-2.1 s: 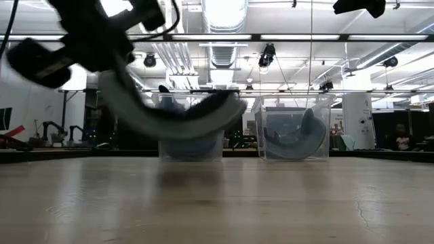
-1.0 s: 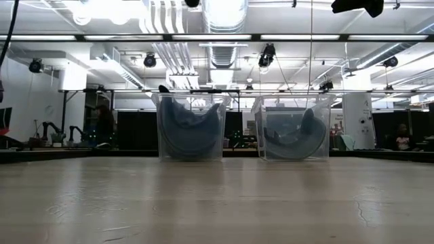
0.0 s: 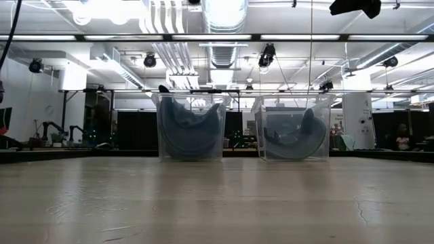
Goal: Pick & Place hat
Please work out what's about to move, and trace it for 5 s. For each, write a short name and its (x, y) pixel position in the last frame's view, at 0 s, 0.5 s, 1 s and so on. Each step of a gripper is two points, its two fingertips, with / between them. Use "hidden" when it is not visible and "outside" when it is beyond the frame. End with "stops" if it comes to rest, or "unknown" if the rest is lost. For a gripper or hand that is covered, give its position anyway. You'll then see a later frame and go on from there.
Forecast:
dark green baseball cap: hidden (207, 1) (231, 6) (241, 13) (250, 19) (251, 20) (252, 20) (255, 19) (256, 18) (258, 24) (269, 54)
robot's left gripper: outside outside outside (213, 13)/(214, 12) (223, 17)/(223, 17) (224, 20)/(225, 20) (225, 19)/(226, 19) (226, 19)/(226, 18) (226, 19)/(229, 17) (214, 26)/(224, 18) (192, 6)/outside
robot's right gripper: (329, 10)/(330, 13) (320, 16)/(321, 19) (315, 14)/(316, 17) outside/(306, 1) outside outside/(286, 2) outside/(270, 5) (271, 4)/(271, 4) (273, 7)/(273, 7) (277, 11)/(277, 11) (292, 39)/(292, 40)

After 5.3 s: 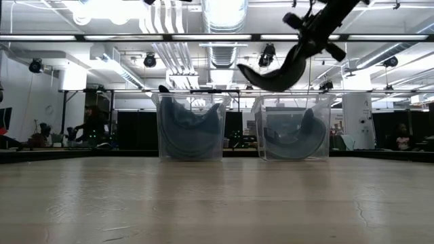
dark green baseball cap: (275, 71) (280, 88) (284, 100) (287, 109) (290, 119) (290, 119) (290, 120) (290, 127) stops
robot's right gripper: (291, 62)/(292, 62) (299, 80)/(299, 80) (298, 85)/(300, 86) (298, 88)/(304, 90) (316, 76)/(322, 78) (307, 85)/(309, 85) (303, 114)/(303, 114) (297, 128)/(297, 128) (289, 81)/(289, 81) (324, 27)/(324, 27) (348, 24)/(348, 24)

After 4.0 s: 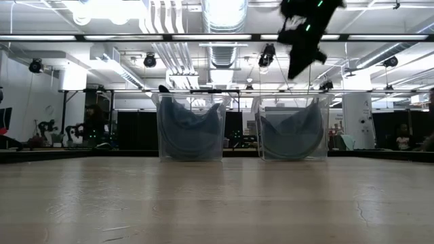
robot's left gripper: outside outside outside (115, 14)/outside (118, 65)/(114, 49) (118, 79)/(116, 65) (119, 80)/(117, 68) stops
robot's right gripper: (289, 81)/(289, 81) (324, 27)/(324, 27) (348, 24)/(348, 24) (359, 20)/(359, 20) (337, 34)/(337, 34) (334, 70)/(334, 70) (337, 65)/(337, 65) (329, 76)/(329, 76) stops

